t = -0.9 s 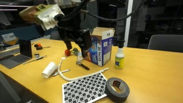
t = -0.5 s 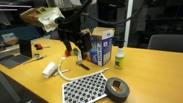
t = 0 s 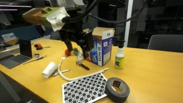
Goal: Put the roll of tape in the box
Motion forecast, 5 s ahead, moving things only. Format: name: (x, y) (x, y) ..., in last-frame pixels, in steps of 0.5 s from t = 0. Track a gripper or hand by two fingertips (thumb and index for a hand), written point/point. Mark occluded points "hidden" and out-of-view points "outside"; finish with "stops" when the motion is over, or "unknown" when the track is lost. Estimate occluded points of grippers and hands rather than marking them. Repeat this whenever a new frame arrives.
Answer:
black roll of tape: (117, 90) (117, 90) (117, 90) (117, 90) (117, 90) (117, 90) (117, 90) (118, 90) (120, 90) (121, 91) (125, 74)
human hand: outside outside outside (1, 77)/(6, 78) (0, 79)/(6, 80) (1, 82)/(6, 82) (0, 84)/(6, 85) (0, 85)/(6, 86) outside outside outside
gripper: (87, 57)/(72, 51) (102, 62)/(85, 57) (105, 75)/(88, 71) (107, 81)/(92, 79) (113, 82)/(98, 82) (114, 86)/(99, 87) (115, 89)/(100, 90) (113, 91)/(101, 92) (109, 92)/(104, 92) (111, 91)/(106, 90) (117, 76)/(112, 75)

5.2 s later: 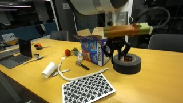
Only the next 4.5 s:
black roll of tape: (127, 64) (119, 28) (107, 13) (100, 15) hidden hidden hidden hidden hidden hidden
gripper: (118, 62)/(113, 63) (112, 27)/(107, 29) (101, 14)/(97, 16) (93, 19)/(90, 21) (90, 28)/(86, 29) (90, 32)/(86, 32) (93, 29)/(84, 31) (98, 28)/(87, 29) (103, 14)/(86, 18) (94, 16)/(73, 21)

